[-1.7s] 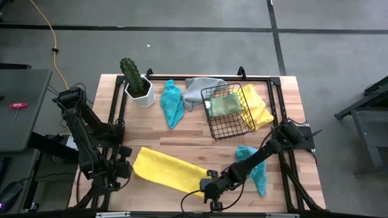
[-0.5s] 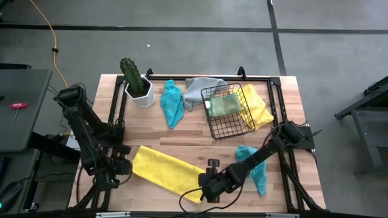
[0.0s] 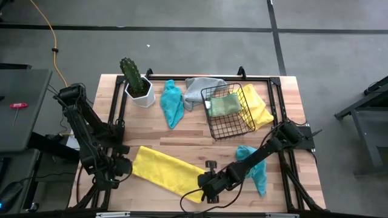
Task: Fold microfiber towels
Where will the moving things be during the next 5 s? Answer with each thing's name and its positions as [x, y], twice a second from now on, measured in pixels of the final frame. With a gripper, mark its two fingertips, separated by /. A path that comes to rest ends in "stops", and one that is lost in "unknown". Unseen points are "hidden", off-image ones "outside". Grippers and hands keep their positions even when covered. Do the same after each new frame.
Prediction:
yellow microfiber towel: [169, 174] [172, 174] [177, 171] [184, 165] stops
robot's left gripper: [129, 167]/[128, 170] [139, 158]/[137, 165] [148, 156]/[147, 163] [150, 153]/[149, 160] [147, 146]/[146, 153] [142, 152]/[138, 159] [147, 146]/[144, 153] [148, 146]/[145, 154] [154, 149]/[152, 157] [157, 151]/[155, 158] [158, 149]/[156, 156]
robot's right gripper: [202, 185]/[202, 182] [201, 180]/[201, 180] [214, 169]/[214, 169] [213, 153]/[213, 153] [187, 151]/[187, 151] [185, 139]/[185, 139] [180, 140]/[180, 140] stops

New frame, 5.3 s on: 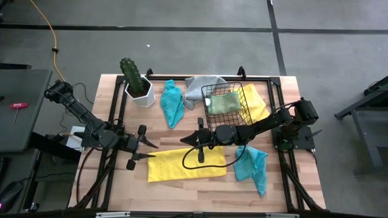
yellow microfiber towel: [187, 163] [187, 163] [187, 164] [187, 164] [187, 164] [187, 164] [185, 165] [183, 165] [181, 170] stops
robot's left gripper: [158, 149]/[156, 156] [155, 145]/[155, 151] [152, 148]/[153, 154] [157, 149]/[157, 155] [153, 151]/[153, 157] [150, 153]/[150, 159] [148, 152]/[148, 157] stops
robot's right gripper: [180, 141]/[180, 141] [180, 138]/[180, 138] [180, 139]/[180, 138] [180, 139]/[180, 139] [181, 139]/[181, 139] [181, 144]/[181, 144] [209, 159]/[209, 159] [210, 173]/[210, 173] [218, 171]/[218, 171] [220, 166]/[220, 166] [217, 165]/[217, 165]

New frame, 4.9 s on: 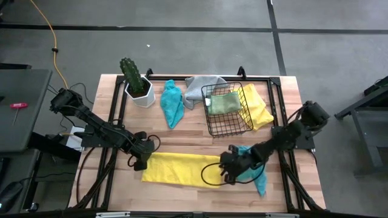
robot's left gripper: [147, 151]/[147, 157] [148, 151]/[148, 157] [148, 151]/[148, 157] [147, 152]/[147, 155] [148, 149]/[148, 149] [148, 151]/[148, 151] [148, 147]/[148, 147] [149, 144]/[149, 144] [147, 153]/[147, 153] [149, 161]/[149, 161] [146, 167]/[146, 167]
robot's right gripper: [219, 166]/[219, 166] [218, 161]/[219, 155] [218, 163]/[219, 157] [218, 160]/[219, 159] [218, 160]/[218, 160] [219, 169]/[219, 169] [220, 163]/[220, 163] [218, 171]/[218, 171] [218, 178]/[218, 178] stops

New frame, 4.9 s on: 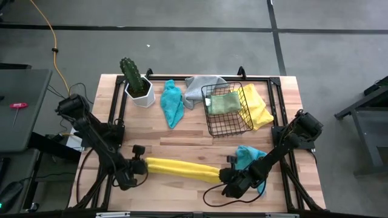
robot's left gripper: [146, 166]/[146, 166] [146, 169]/[145, 170] [143, 170]/[140, 176] [143, 173]/[141, 179] [151, 167]/[150, 171] [147, 167]/[147, 169] [146, 169]/[145, 171] [146, 169]/[146, 171] [148, 169]/[147, 171] [148, 170]/[148, 171] [152, 169]/[152, 171]
robot's right gripper: [219, 176]/[219, 176] [219, 177]/[220, 176] [221, 187]/[222, 180] [215, 185]/[216, 177] [207, 182]/[208, 175] [207, 183]/[208, 176] [212, 180]/[213, 173] [218, 175]/[221, 168] [215, 171]/[220, 168] [212, 176]/[218, 174] [216, 172]/[217, 172]

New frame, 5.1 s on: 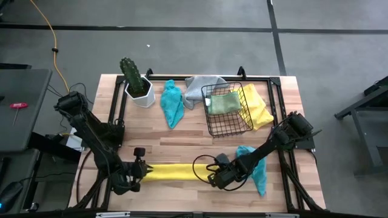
yellow microfiber towel: [181, 172] [193, 168] [193, 167] [187, 167] [181, 168] [177, 168] [174, 169] stops
robot's left gripper: [153, 168]/[153, 170] [153, 157]/[153, 158] [155, 166]/[155, 166] [149, 171]/[149, 171] [152, 178]/[152, 178] [157, 175]/[157, 175] [158, 174]/[158, 174] [158, 174]/[158, 174] [156, 176]/[156, 176] [151, 179]/[151, 179] [164, 166]/[164, 166]
robot's right gripper: [216, 171]/[216, 171] [229, 164]/[229, 164] [224, 165]/[224, 165] [206, 162]/[206, 162] [195, 169]/[195, 169] [182, 169]/[182, 169] [168, 171]/[168, 171] [161, 171]/[161, 171] [160, 172]/[162, 166] [176, 166]/[178, 158] [177, 166]/[179, 160]

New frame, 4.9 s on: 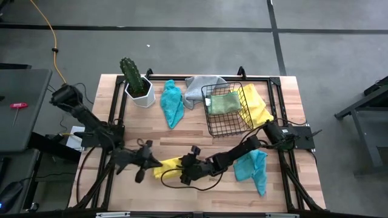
yellow microfiber towel: [172, 167] [171, 169] [171, 170] [171, 170] [175, 164] [182, 155] [200, 129] [214, 121] [219, 120] [223, 122] [226, 123]
robot's left gripper: [162, 166]/[162, 166] [162, 175]/[162, 175] [162, 177]/[162, 177] [162, 177]/[162, 177] [162, 177]/[162, 177] [155, 182]/[155, 182] [158, 168]/[158, 168] stops
robot's right gripper: [177, 166]/[179, 160] [177, 164]/[179, 159] [189, 166]/[193, 162] [183, 168]/[190, 163] [183, 171]/[187, 168] [195, 158]/[195, 158] [208, 126]/[208, 126] [234, 119]/[234, 119] [232, 118]/[232, 118] [235, 120]/[235, 120] [239, 120]/[239, 120]

